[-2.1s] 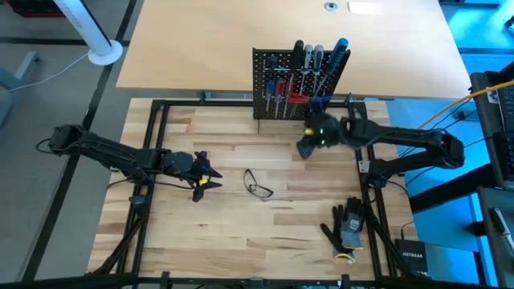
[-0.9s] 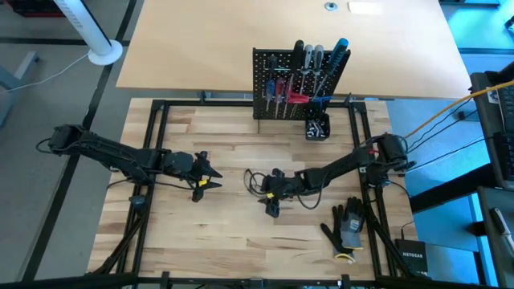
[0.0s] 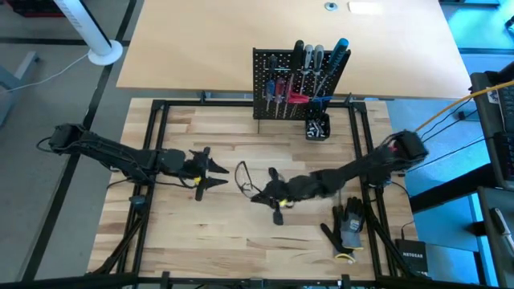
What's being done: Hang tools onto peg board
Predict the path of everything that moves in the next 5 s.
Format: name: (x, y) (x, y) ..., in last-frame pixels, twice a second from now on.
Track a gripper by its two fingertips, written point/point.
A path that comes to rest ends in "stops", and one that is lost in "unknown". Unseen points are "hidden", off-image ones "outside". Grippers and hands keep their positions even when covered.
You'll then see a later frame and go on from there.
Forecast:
safety glasses: (247, 181) (251, 178) (251, 183) (250, 185) (249, 185) (248, 186) (247, 181) (248, 166) (246, 125) (243, 116) (242, 119)
robot's left gripper: (229, 174)/(228, 182) (224, 163)/(221, 172) (245, 170)/(242, 179) (252, 171)/(249, 180) (254, 165)/(252, 174) (254, 158)/(254, 169) (249, 152)/(249, 162) (245, 163)/(244, 173) (223, 149)/(224, 158) (222, 128)/(223, 137) (237, 126)/(236, 135)
robot's right gripper: (251, 199)/(251, 199) (255, 202)/(255, 201) (254, 203)/(254, 202) (256, 209)/(256, 208) (254, 207)/(254, 206) (251, 210)/(251, 209) (251, 210)/(251, 209) (250, 198)/(250, 197) (245, 144)/(245, 143) (242, 137)/(242, 136) (241, 144)/(241, 143)

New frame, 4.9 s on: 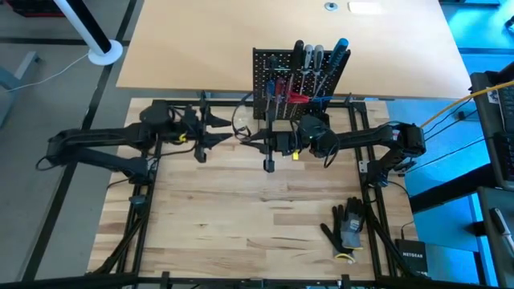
safety glasses: (243, 119) (242, 122) (242, 124) (241, 124) (234, 116) (234, 110) (240, 92) (256, 77) (254, 71) (258, 72) (247, 80)
robot's left gripper: (233, 125)/(233, 134) (237, 132)/(236, 142) (240, 138)/(238, 148) (244, 141)/(243, 145) (242, 142)/(242, 142) (238, 136)/(238, 137) (243, 119)/(243, 119) (257, 104)/(256, 105) (255, 93)/(255, 94) (258, 92)/(258, 92) (240, 115)/(240, 115)
robot's right gripper: (241, 141)/(241, 140) (241, 147)/(241, 146) (241, 146)/(241, 145) (240, 147)/(240, 146) (242, 146)/(242, 144) (264, 149)/(264, 139) (279, 180)/(279, 170) (280, 184)/(282, 175) stops

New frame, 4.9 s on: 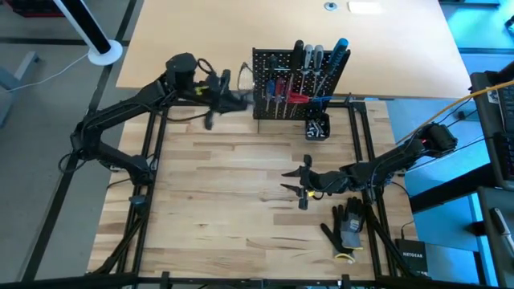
safety glasses: (247, 83) (247, 71) (247, 63) (252, 62) (257, 61) (261, 63) (261, 69) (263, 79) (261, 98) (225, 122) (201, 131)
robot's left gripper: (246, 107)/(246, 107) (248, 95)/(248, 95) (251, 87)/(250, 87) (253, 85)/(253, 85) (259, 76)/(259, 76) (263, 84)/(263, 84) (260, 89)/(260, 90) (260, 87)/(260, 91) (259, 84)/(259, 90) (255, 97)/(255, 103) (219, 123)/(220, 128)

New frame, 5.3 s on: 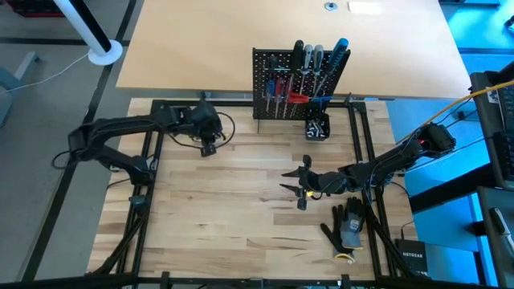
safety glasses: (201, 132) hidden hidden hidden hidden hidden hidden hidden (226, 141) (234, 140) (243, 135)
robot's left gripper: (215, 132)/(216, 137) (210, 133)/(211, 138) (212, 138)/(213, 143) (210, 141)/(210, 146) (203, 140)/(204, 145) (211, 136)/(209, 140) (214, 138)/(211, 142) (215, 144)/(214, 144) (225, 138)/(225, 138) (237, 136)/(237, 136) (244, 130)/(244, 130)
robot's right gripper: (280, 185)/(281, 176) (280, 184)/(281, 175) (278, 185)/(280, 176) (278, 185)/(279, 176) (278, 185)/(280, 176) (278, 185)/(280, 176) (278, 185)/(279, 176) (278, 185)/(279, 177) (276, 186)/(277, 178) (268, 181)/(269, 173) (243, 173)/(245, 167)

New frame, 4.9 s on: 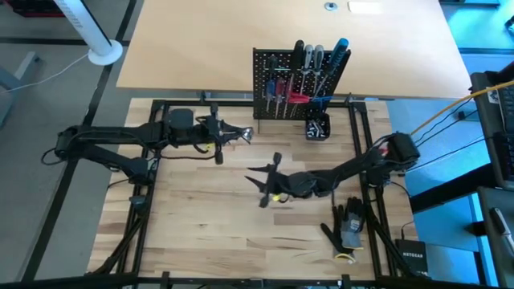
safety glasses: (243, 135) (243, 134) (242, 144) (240, 170) (240, 180) (241, 186) (242, 190) (242, 188) stops
robot's left gripper: (244, 131)/(244, 132) (245, 130)/(245, 131) (244, 132)/(245, 132) (243, 164)/(243, 164) (239, 188)/(239, 189) (240, 189)/(240, 189) (241, 187)/(241, 188) (242, 185)/(241, 186) (242, 171)/(239, 178) (235, 164)/(233, 172) (246, 169)/(244, 176)
robot's right gripper: (247, 176)/(249, 168) (237, 154)/(237, 153) (244, 160)/(245, 159) (268, 167)/(268, 167) (255, 194)/(254, 182) (250, 198)/(248, 187) (248, 199)/(246, 191) (247, 200)/(246, 198) stops

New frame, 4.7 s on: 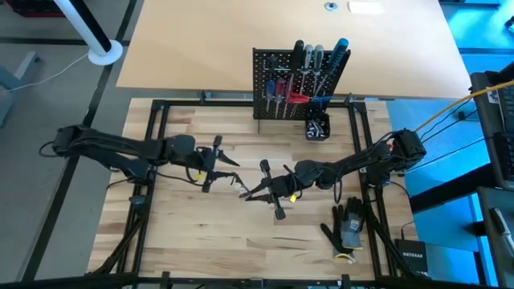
safety glasses: (240, 185) (241, 187) (242, 191) (243, 191) (243, 188) (243, 186) (243, 184) (242, 179) (241, 174) stops
robot's left gripper: (239, 166)/(237, 174) (246, 172)/(244, 180) (246, 176)/(244, 184) (244, 176)/(242, 184) (237, 169)/(236, 177) (242, 174)/(239, 181) (244, 176)/(241, 183) (246, 175)/(245, 176) (245, 159)/(245, 160) (242, 150)/(242, 150) (242, 151)/(242, 157)

